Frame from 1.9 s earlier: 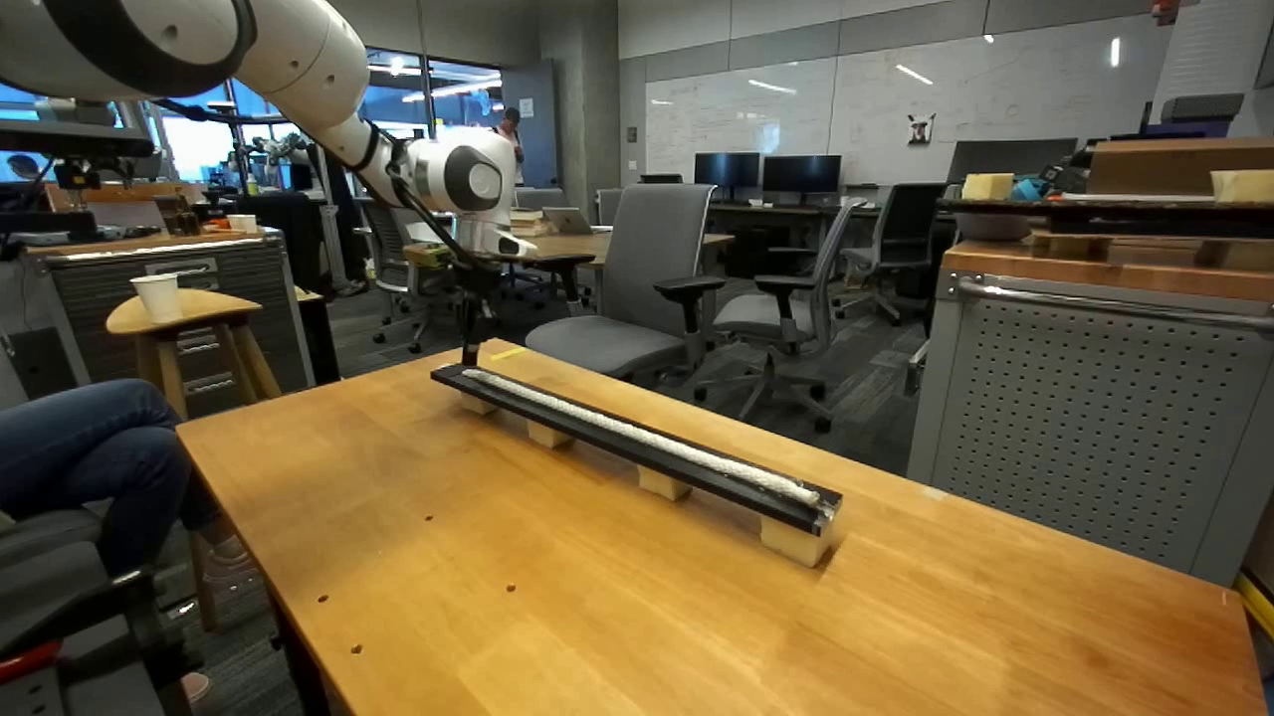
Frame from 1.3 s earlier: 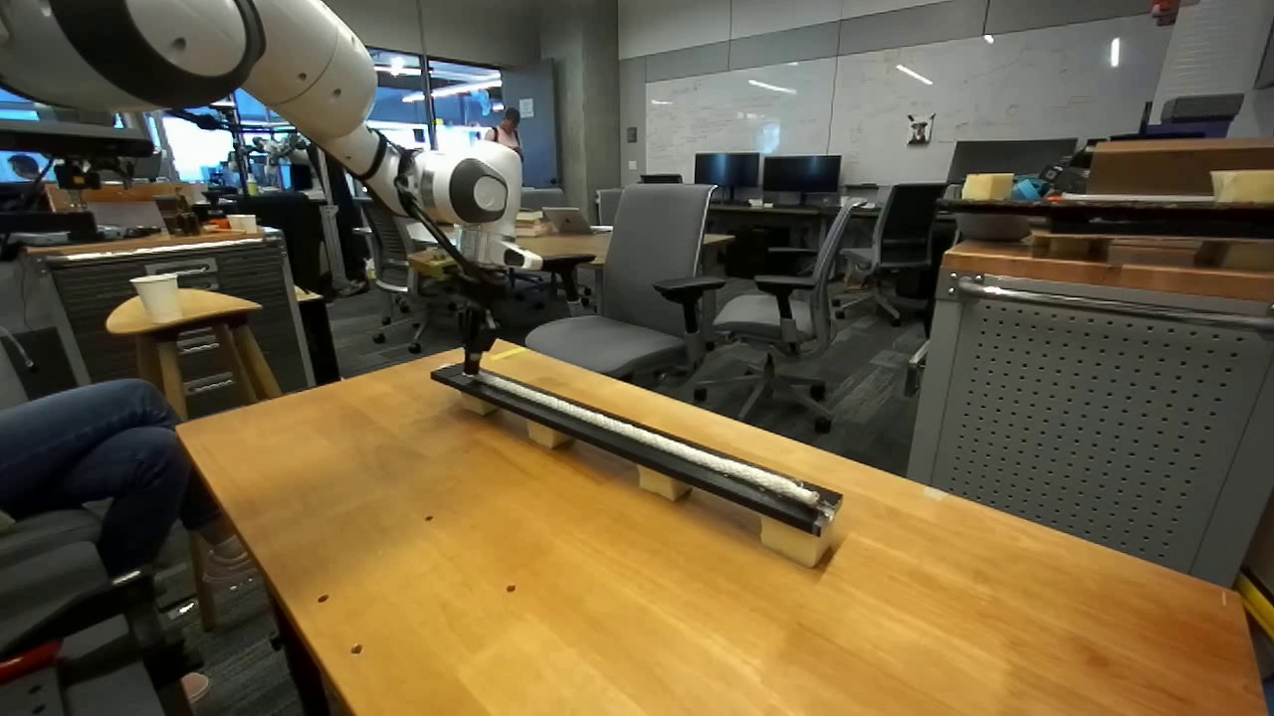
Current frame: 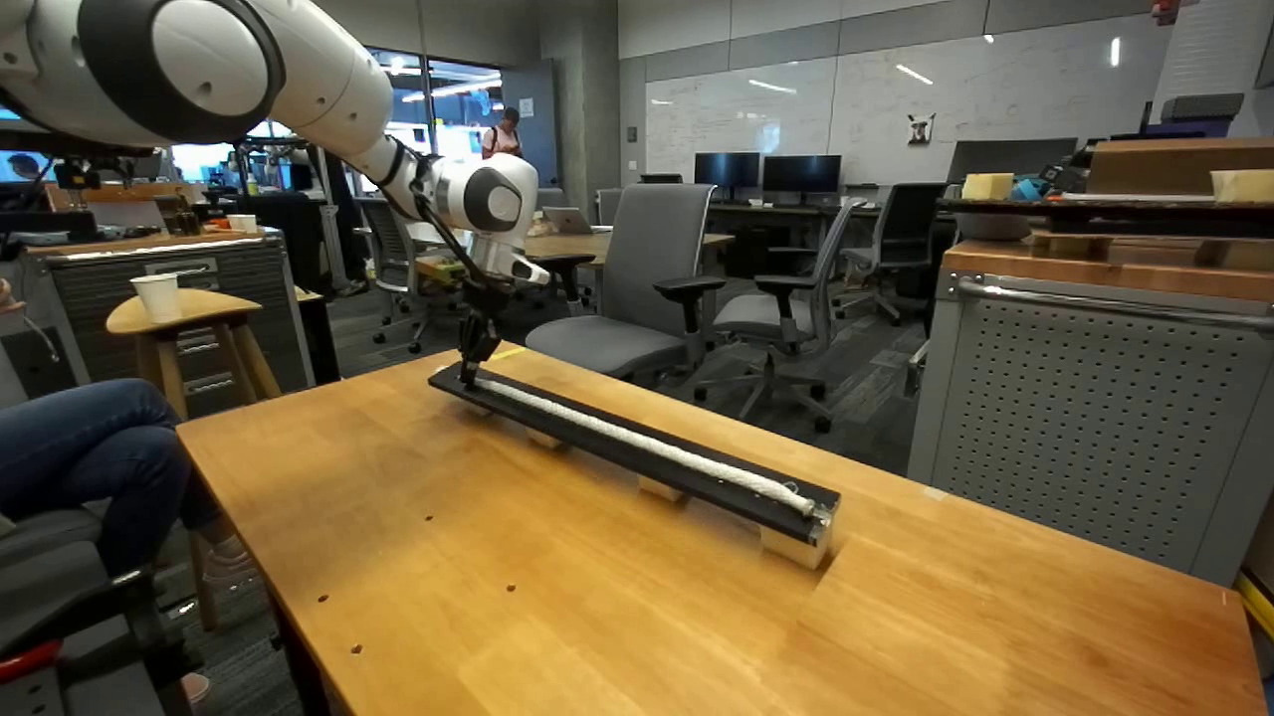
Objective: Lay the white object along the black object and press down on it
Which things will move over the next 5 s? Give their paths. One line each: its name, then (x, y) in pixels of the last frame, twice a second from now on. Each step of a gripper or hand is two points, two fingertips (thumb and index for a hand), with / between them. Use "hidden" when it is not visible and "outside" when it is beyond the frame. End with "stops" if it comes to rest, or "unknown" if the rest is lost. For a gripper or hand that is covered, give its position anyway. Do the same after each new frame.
gripper: (469, 382)/(469, 382) (480, 371)/(479, 371) (502, 370)/(502, 370) (514, 373)/(514, 373) (512, 331)/(511, 331) (507, 356)/(506, 356) (502, 378)/(502, 378) (503, 381)/(503, 381) (503, 384)/(502, 384) (502, 383)/(502, 383) (496, 365)/(496, 365)

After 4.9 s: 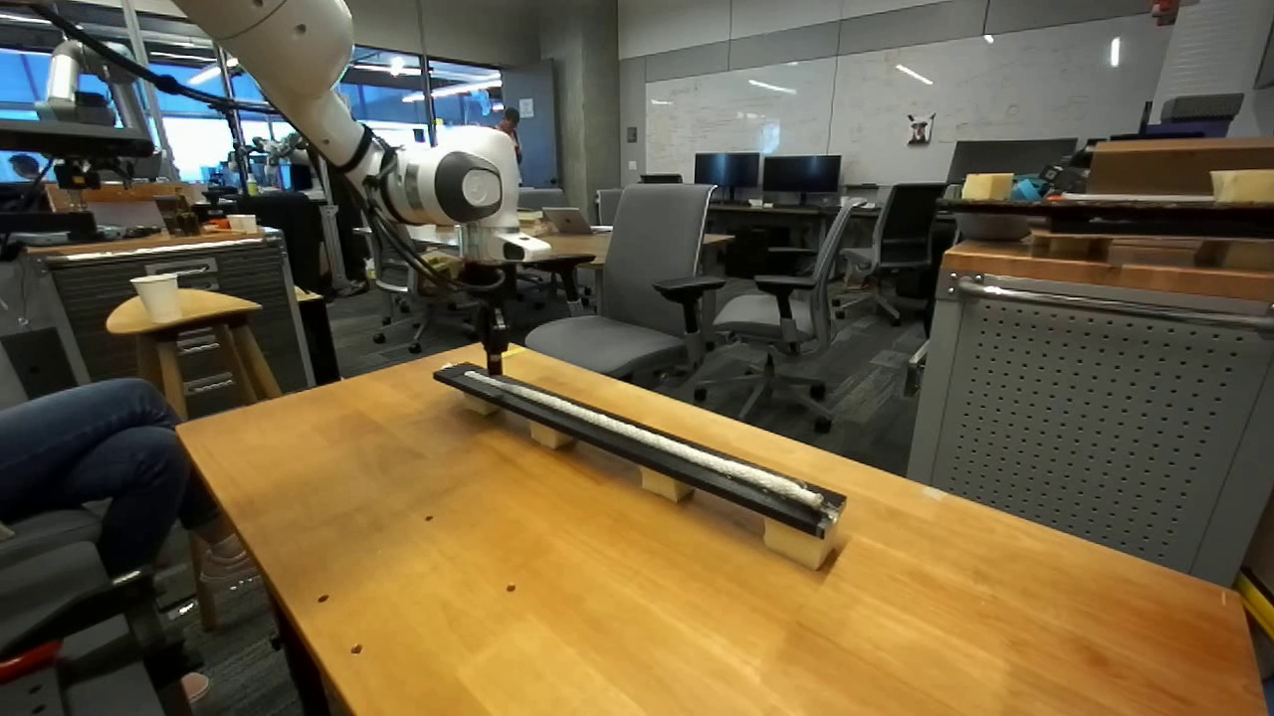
human hand: outside outside (2, 306)/(14, 316) (1, 316)/(12, 327) outside outside outside outside outside (3, 337)/(17, 347) (4, 338)/(18, 348)
gripper: (497, 373)/(497, 373) (496, 351)/(496, 350) (508, 367)/(508, 367) (517, 384)/(517, 384) (519, 390)/(519, 390) (520, 389)/(520, 389) (526, 388)/(526, 388) (533, 385)/(533, 385) stops

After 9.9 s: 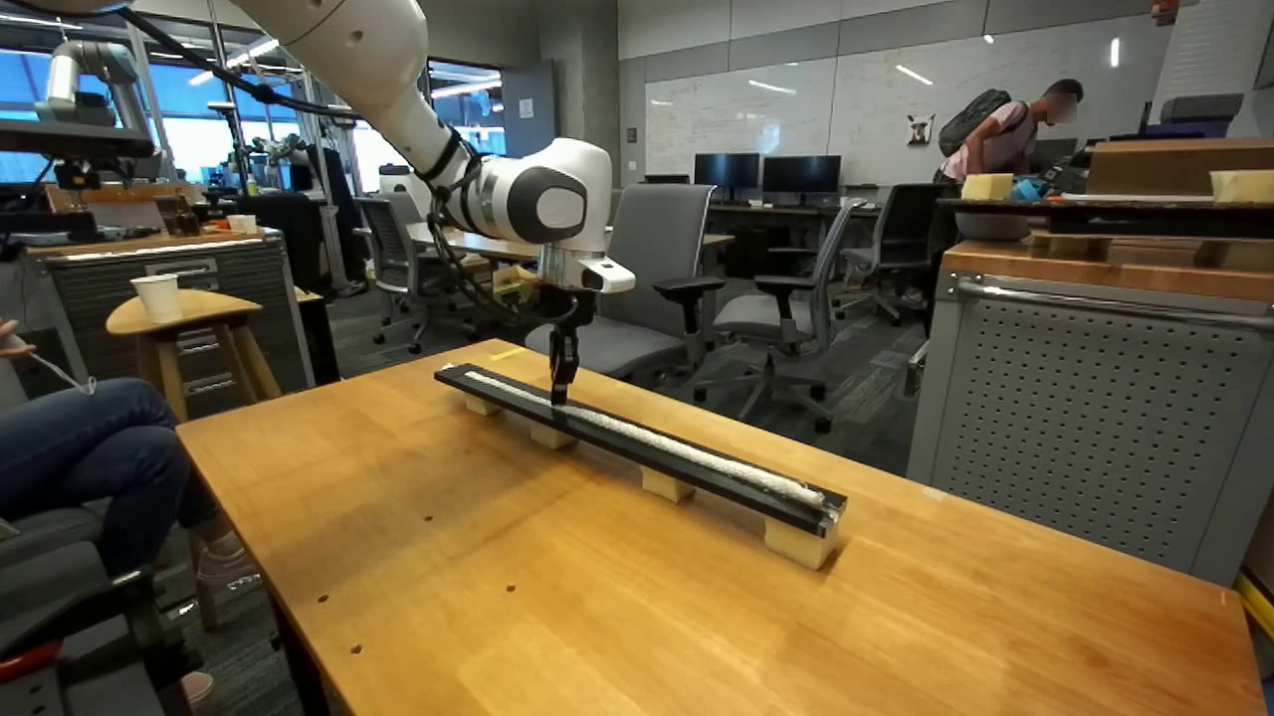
human hand: (14, 322)/(32, 348) (16, 319)/(34, 343) (13, 323)/(31, 335) (10, 334)/(35, 350) (9, 337)/(33, 356) (6, 319)/(32, 343) (8, 327)/(27, 334) (32, 348)/(55, 365) (22, 350)/(45, 370) (16, 334)/(36, 361) (10, 326)/(32, 352)
gripper: (560, 404)/(560, 404) (562, 397)/(562, 396) (568, 391)/(568, 390) (574, 412)/(574, 412) (575, 414)/(575, 414) (579, 410)/(579, 410) (590, 406)/(589, 406) (599, 419)/(599, 418) (602, 422)/(602, 422) (602, 421)/(602, 421) (607, 409)/(607, 409)

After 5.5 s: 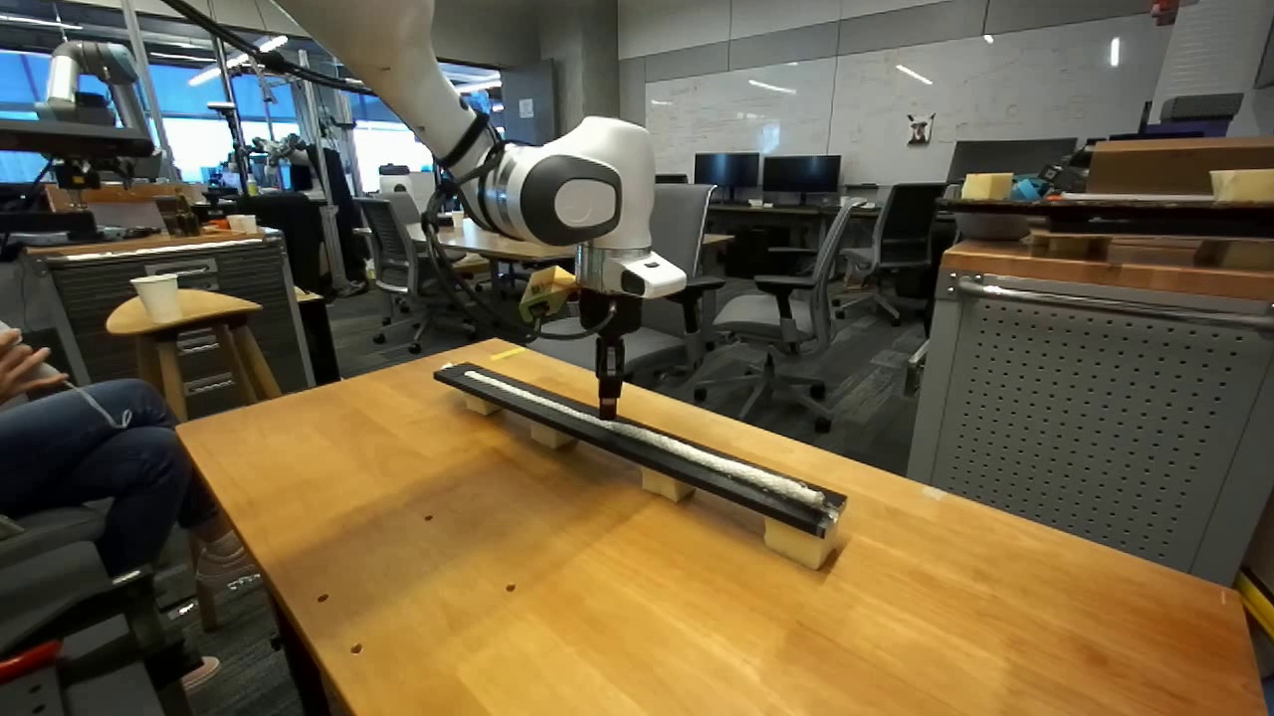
human hand: (18, 332)/(48, 352) (55, 368)/(81, 387) (22, 338)/(50, 353) (12, 320)/(35, 329) (25, 326)/(57, 343) (42, 356)/(71, 372) (35, 359)/(63, 377) (19, 349)/(47, 359) (24, 346)/(54, 356) (52, 372)/(81, 389) (50, 389)/(78, 407)
gripper: (609, 419)/(609, 419) (611, 433)/(611, 432) (612, 431)/(612, 431) (614, 429)/(614, 429) (630, 417)/(629, 417) (636, 426)/(636, 426) (636, 438)/(636, 438) (638, 437)/(638, 437) (657, 437)/(657, 437) (666, 443)/(665, 443) (667, 447)/(667, 447)

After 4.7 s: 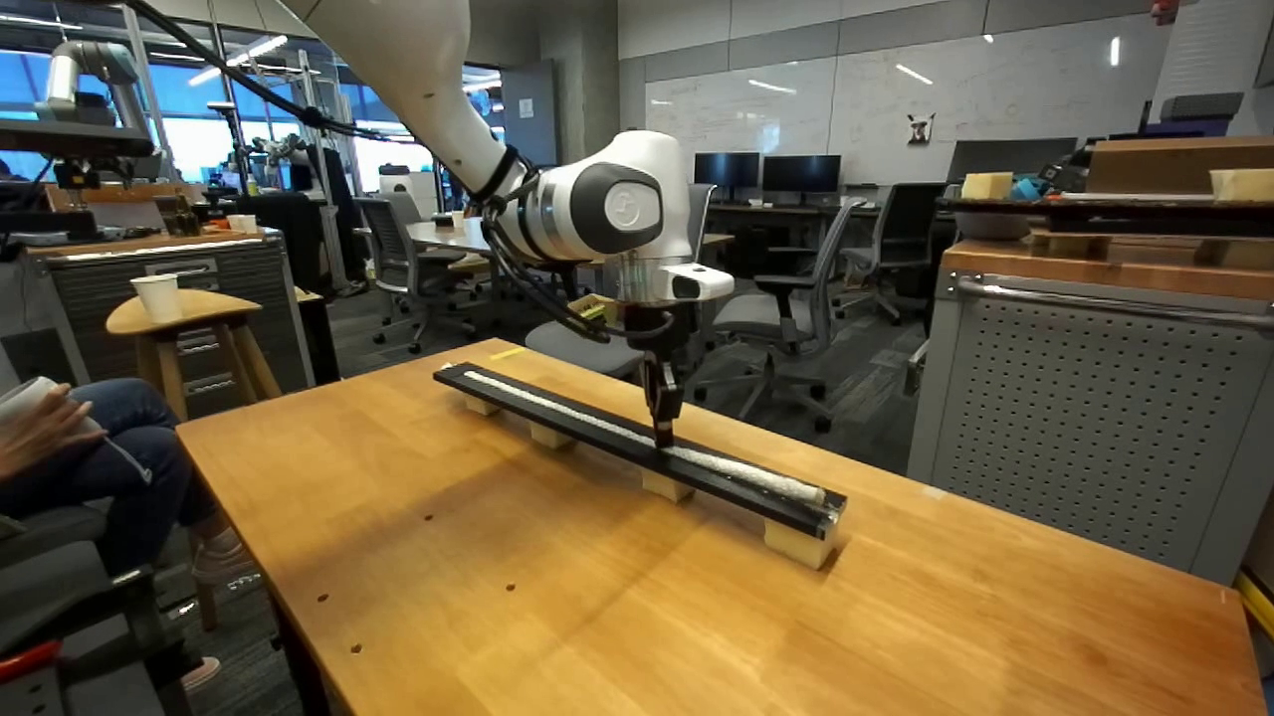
human hand: (62, 388)/(90, 406) (41, 382)/(70, 398) (10, 344)/(42, 350) (21, 354)/(52, 364) (32, 364)/(62, 379) (40, 372)/(70, 389) (26, 358)/(57, 366) (57, 376)/(89, 393) (86, 401)/(116, 421) (57, 379)/(92, 397) (28, 354)/(68, 370)
gripper: (666, 447)/(666, 447) (667, 447)/(667, 447) (677, 444)/(676, 444) (690, 443)/(689, 443) (683, 458)/(683, 457) (685, 457)/(684, 457) (693, 453)/(693, 452) (702, 454)/(702, 454) (701, 464)/(701, 463) (703, 463)/(703, 463) (719, 457)/(719, 456)

